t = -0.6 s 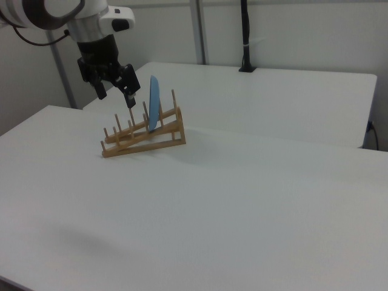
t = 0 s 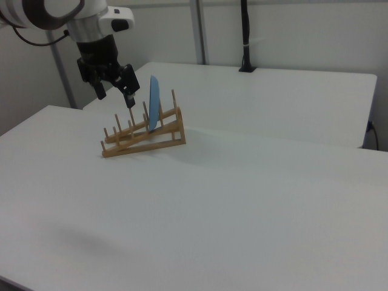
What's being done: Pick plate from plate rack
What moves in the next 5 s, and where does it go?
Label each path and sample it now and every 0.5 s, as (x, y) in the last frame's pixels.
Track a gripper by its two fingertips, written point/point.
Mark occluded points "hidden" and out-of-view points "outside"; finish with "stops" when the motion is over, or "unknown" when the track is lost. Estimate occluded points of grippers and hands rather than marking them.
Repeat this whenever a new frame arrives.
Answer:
blue plate: (154, 104) (154, 104) (154, 104) (154, 104) (154, 104) (154, 104) (154, 104) (154, 103) (153, 103) (150, 88) (144, 83)
black robot gripper: (102, 98)/(130, 107) (103, 98)/(134, 104) (105, 98)/(138, 102) (113, 97)/(145, 99) (129, 93)/(156, 94) (145, 90)/(168, 89) (149, 92)/(166, 92) (151, 96)/(162, 96) (153, 99)/(158, 100) (151, 86)/(156, 88) (150, 80)/(154, 82)

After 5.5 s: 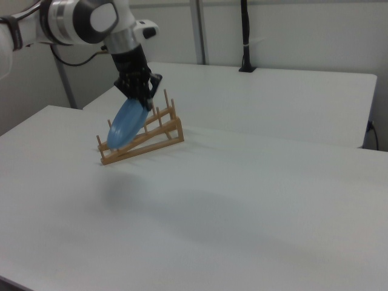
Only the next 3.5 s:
blue plate: (129, 123) (130, 158) (132, 188) (135, 196) (138, 204) stops
black robot gripper: (145, 107)/(150, 110) (151, 149)/(155, 152) (156, 181)/(161, 185) (154, 174)/(171, 182) (153, 168)/(180, 179) (135, 146)/(162, 158) (112, 119)/(137, 132) (98, 103)/(121, 115)

